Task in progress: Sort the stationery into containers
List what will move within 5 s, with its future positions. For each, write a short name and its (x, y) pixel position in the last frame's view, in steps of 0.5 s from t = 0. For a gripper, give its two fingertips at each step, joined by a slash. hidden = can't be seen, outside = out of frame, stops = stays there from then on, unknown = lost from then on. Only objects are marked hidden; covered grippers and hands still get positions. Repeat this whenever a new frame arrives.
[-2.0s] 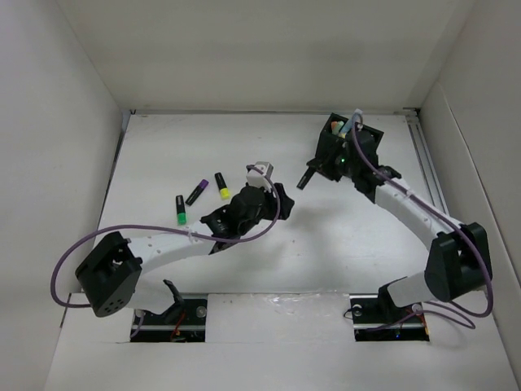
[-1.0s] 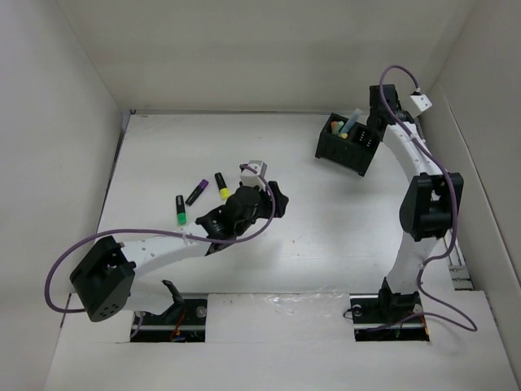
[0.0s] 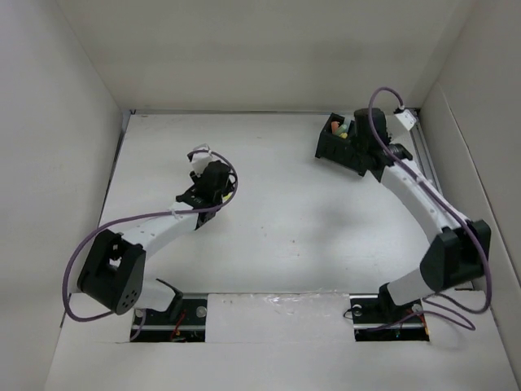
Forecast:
yellow-capped black highlighter: (222, 186) hidden hidden (251, 185) (268, 184) (276, 190) (283, 184) (326, 156) (377, 119) (371, 129) hidden
robot's left gripper: (214, 185)/(225, 180) (215, 190)/(230, 185) (217, 189)/(224, 186) (234, 190)/(241, 188) (266, 186)/(272, 187) (271, 192)/(277, 194) (268, 188)/(279, 190) (255, 177)/(271, 181) (251, 177)/(266, 180) (244, 177)/(259, 178) (236, 180)/(253, 179)
robot's right gripper: (362, 137)/(362, 137) (322, 155)/(327, 160) (316, 159)/(324, 165) (301, 164)/(316, 175) (282, 175)/(297, 185) (279, 179)/(282, 181) (278, 176)/(280, 178) (334, 144)/(336, 146) (396, 110)/(397, 112) (388, 125)/(389, 127) (377, 120)/(383, 130)

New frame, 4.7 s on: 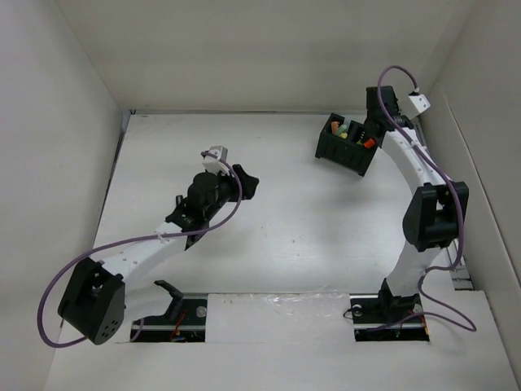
purple-capped black highlighter: hidden hidden hidden hidden (197, 192) (197, 192) (199, 193) (205, 200) (210, 208) (215, 209) (224, 208)
robot's left gripper: (241, 179)/(257, 179) (228, 180)/(245, 177) (211, 184)/(229, 179) (204, 184)/(224, 178) (197, 189)/(215, 184) (192, 190)/(210, 184) (194, 188)/(211, 182) (206, 191)/(214, 189) (205, 206)/(224, 200) (213, 209)/(225, 206) (222, 208)/(228, 207)
robot's right gripper: (382, 121)/(386, 126) (360, 136)/(360, 136) (325, 164)/(325, 164) (317, 162)/(324, 168) (317, 162)/(324, 169) (316, 164)/(324, 170) (316, 164)/(324, 171) (316, 164)/(324, 171) (313, 166)/(322, 173) stops

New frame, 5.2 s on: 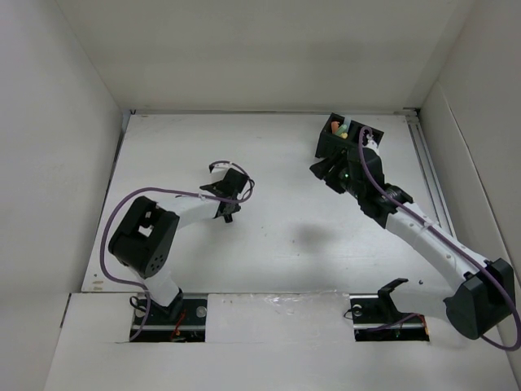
purple-capped black highlighter: (227, 208) (260, 211) (287, 204) (294, 201) (294, 201) (300, 186) (357, 140) (372, 131) hidden hidden hidden
robot's left gripper: (223, 209)/(230, 207) (257, 210)/(265, 210) (285, 203)/(292, 204) (293, 199)/(299, 201) (292, 199)/(299, 200) (283, 188)/(303, 195) (265, 188)/(286, 194) (267, 192)/(287, 199) (265, 191)/(285, 197) (260, 190)/(281, 195) (240, 187)/(261, 186)
robot's right gripper: (312, 166)/(322, 174) (299, 173)/(314, 183) (303, 171)/(316, 181) (293, 182)/(302, 190) (291, 189)/(294, 190) (295, 182)/(297, 184) (373, 120)/(375, 123) (394, 113)/(396, 117) (378, 120)/(381, 124) (371, 127)/(374, 131) (316, 162)/(316, 162)

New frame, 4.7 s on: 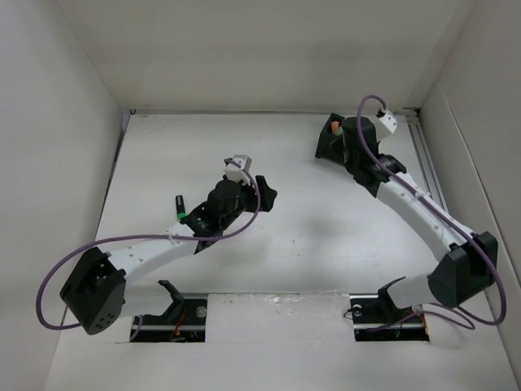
green-capped black highlighter: (181, 209) hidden hidden hidden hidden hidden hidden (210, 199) (220, 196) stops
robot's left gripper: (255, 188)/(275, 191) (226, 186)/(247, 181) (192, 192)/(212, 180) (175, 207)/(192, 192) (175, 215)/(192, 200) (183, 212)/(197, 199) (193, 204)/(196, 202) (208, 201)/(211, 200) (235, 199)/(237, 198) (212, 202)/(228, 196) (219, 198)/(227, 195)
robot's right gripper: (340, 137)/(340, 137) (306, 175)/(306, 175) (297, 177)/(298, 177) (293, 178)/(298, 180) (291, 179)/(297, 182) (292, 178)/(298, 182) (292, 179)/(299, 183) (289, 179)/(303, 186) (283, 184)/(299, 192) (279, 184)/(295, 193) (277, 184)/(294, 192)

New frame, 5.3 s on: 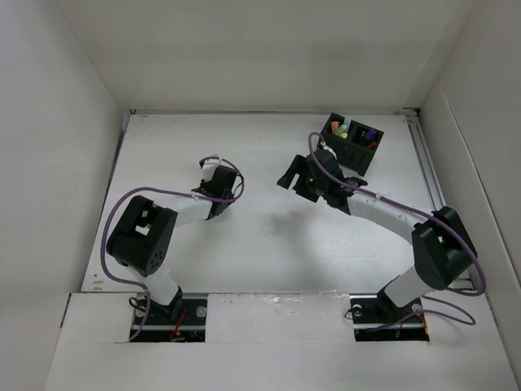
green-capped black highlighter: hidden (251, 191) (261, 195) (267, 197) (292, 178) (376, 125) (374, 128) (368, 134) hidden (371, 140) (371, 140)
robot's left gripper: (220, 198)/(226, 196) (244, 195)/(250, 194) (258, 198)/(264, 198) (261, 201)/(267, 202) (251, 196)/(270, 201) (249, 193)/(269, 198) (247, 192)/(267, 196) (242, 192)/(263, 195) (240, 193)/(261, 197) (239, 194)/(260, 199) (241, 198)/(262, 201)
robot's right gripper: (279, 182)/(296, 191) (275, 182)/(292, 192) (266, 181)/(279, 188) (266, 187)/(267, 187) (291, 170)/(292, 171) (404, 111)/(405, 113) (384, 119)/(385, 120) (382, 124)/(384, 126) (364, 109)/(381, 131) (315, 164)/(333, 179) (308, 185)/(326, 198)

